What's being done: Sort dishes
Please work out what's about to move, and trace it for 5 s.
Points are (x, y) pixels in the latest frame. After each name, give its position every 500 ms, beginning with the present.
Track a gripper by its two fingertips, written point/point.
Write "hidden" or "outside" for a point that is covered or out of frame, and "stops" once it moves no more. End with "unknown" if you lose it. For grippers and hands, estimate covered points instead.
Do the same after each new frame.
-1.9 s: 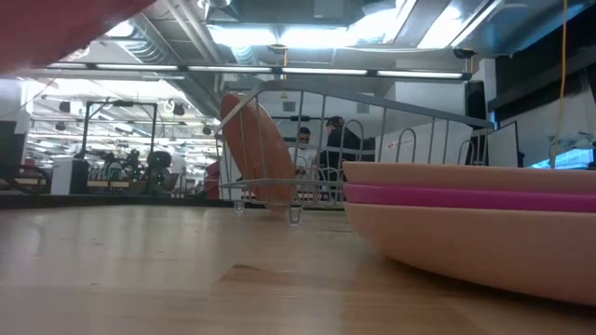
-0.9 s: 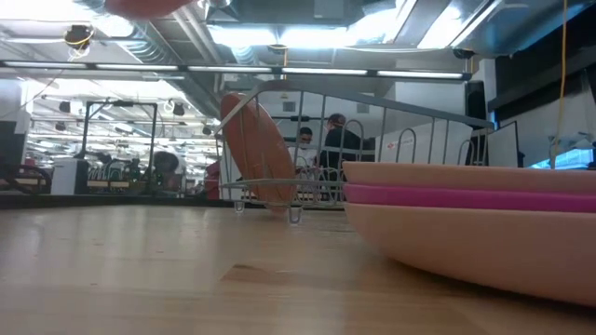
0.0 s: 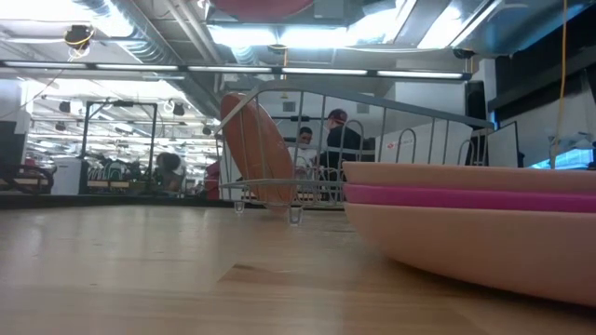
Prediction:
pink plate: (261, 3) (260, 4) (259, 5) (260, 6) (264, 7) (263, 6) (253, 2) (257, 5) (289, 28) (301, 65) (309, 97)
robot's left gripper: outside outside outside outside outside outside outside outside outside outside (242, 60)/(250, 61)
robot's right gripper: outside outside outside outside outside outside outside outside outside (339, 41)/(340, 41) (332, 61)/(334, 61)

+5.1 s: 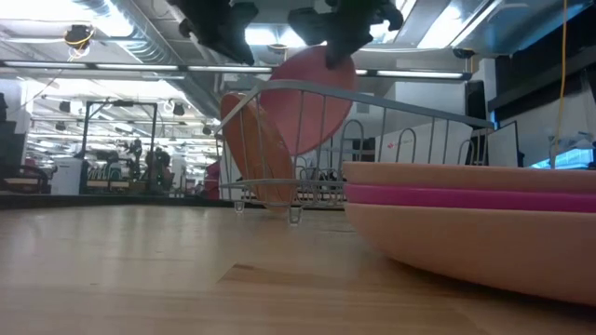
pink plate: (307, 100) (305, 108) (305, 107) (305, 107) (304, 107) (302, 107) (300, 107) (295, 107) (293, 109) (290, 107) (288, 105)
robot's left gripper: (244, 61)/(253, 63) (244, 64)/(252, 66) (257, 85)/(260, 84) (250, 97)/(250, 97) (251, 98)/(252, 96) (259, 116)/(260, 116) (268, 113)/(268, 113) (263, 118)/(263, 118) stops
robot's right gripper: (331, 64)/(332, 64) (329, 71)/(331, 70) (329, 70)/(330, 70) (329, 70)/(330, 70) (329, 70)/(330, 70) (328, 70)/(330, 69) (319, 63)/(321, 63) (312, 64)/(313, 64) (307, 64)/(311, 64) (299, 65)/(309, 66) (283, 56)/(299, 60)

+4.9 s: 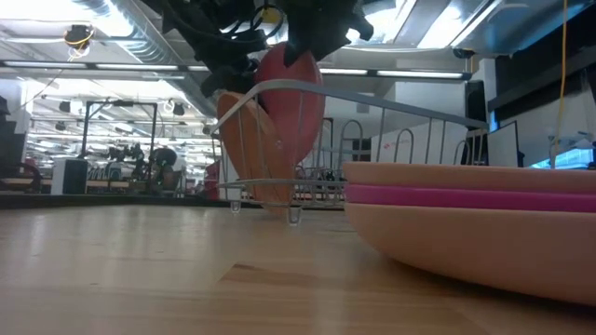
pink plate: (288, 106) (291, 102) (290, 102) (277, 113) (265, 123) (262, 122) (260, 132) (259, 139) (260, 140) (276, 133) (281, 130)
wire dish rack: (347, 151) (347, 151) (347, 151) (347, 151) (346, 152) (352, 150) (353, 151) (353, 152) (353, 152) (359, 149) (359, 149)
orange plate: (255, 153) (255, 153) (255, 153) (255, 153) (254, 153) (259, 151) (258, 153) (256, 153) (257, 153) (274, 150) (273, 150)
robot's left gripper: (265, 117)/(265, 117) (264, 119)/(263, 119) (263, 119)/(263, 119) (254, 126)/(253, 126) (251, 126)/(250, 127) (245, 130)/(239, 133) (232, 121)/(224, 128) (234, 113)/(225, 121) (239, 106)/(228, 115) (257, 88)/(246, 98) (265, 79)/(253, 89)
robot's right gripper: (287, 62)/(303, 65) (285, 47)/(300, 53) (284, 46)/(299, 53) (280, 40)/(295, 49) (277, 45)/(292, 54) (279, 49)/(294, 56) stops

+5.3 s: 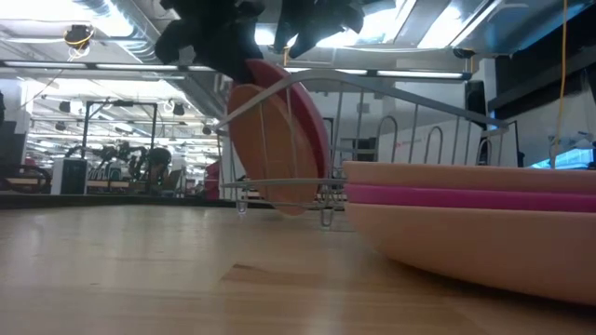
pink plate: (283, 128) (285, 128) (286, 128) (285, 128) (277, 133) (269, 138) (271, 138) (276, 137) (280, 136) stops
robot's left gripper: (265, 79)/(255, 87) (265, 83)/(255, 89) (267, 82)/(258, 88) (265, 79)/(256, 85) (260, 57)/(251, 62) (242, 43)/(239, 47) (213, 102)/(207, 107) (224, 105)/(222, 107) (231, 95)/(231, 96) (232, 92)/(229, 94) (230, 91)/(225, 94)
robot's right gripper: (278, 50)/(293, 57) (255, 17)/(270, 32) (257, 51)/(274, 58) (265, 61)/(281, 64) (266, 64)/(282, 67) (276, 45)/(291, 49) (287, 27)/(301, 33) (288, 28)/(302, 33) stops

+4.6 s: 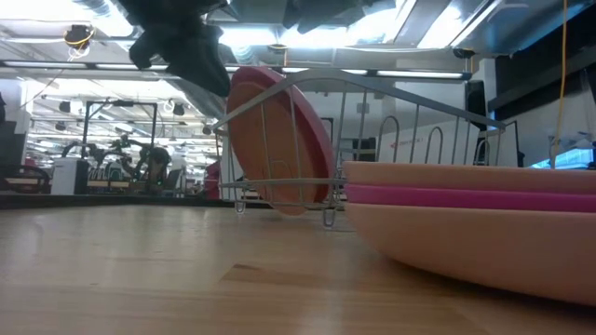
salmon plate with label: (517, 190) (517, 190) (517, 190) (517, 190) (517, 190) (517, 190) (517, 190) (535, 189) (515, 181) (518, 167) (518, 167)
magenta plate: (517, 212) (517, 212) (517, 212) (517, 212) (517, 212) (517, 212) (517, 212) (535, 212) (514, 213) stops
peach plate: (517, 249) (517, 249) (517, 249) (517, 249) (517, 249) (517, 249) (517, 249) (535, 249) (511, 255) (513, 267) (513, 267)
robot's left gripper: (232, 92)/(228, 95) (225, 90)/(220, 92) (223, 7)/outside (245, 23)/outside (305, 176)/(326, 138) (338, 157)/(360, 123) (331, 178)/(354, 147) (354, 191)/(380, 163) (349, 194)/(354, 190) (357, 186)/(359, 184) (357, 185)/(358, 184)
robot's right gripper: (288, 28)/(302, 33) (298, 29)/(310, 32) outside outside/(438, 2) outside outside outside outside outside outside outside

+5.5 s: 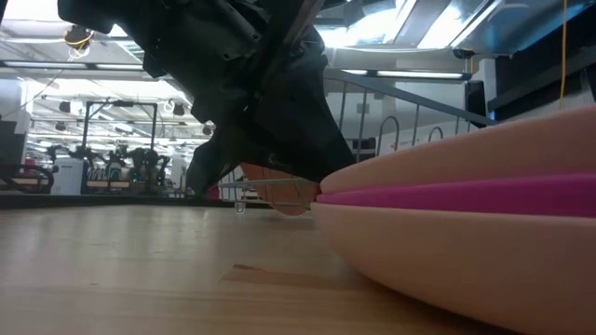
salmon plate with label: (518, 167) (521, 167) (524, 167) (542, 155) (543, 133) (533, 108) (494, 37) (430, 14) (410, 9) (408, 7) (389, 19)
magenta plate: (516, 211) (519, 211) (522, 211) (539, 210) stops
peach plate: (513, 267) (516, 267) (520, 267) (537, 259) (535, 248) stops
robot's left gripper: (357, 185)/(357, 184) (356, 185)/(357, 184) (357, 184)/(357, 183) (356, 184)/(357, 183) (363, 110)/(363, 109) outside outside outside outside outside outside

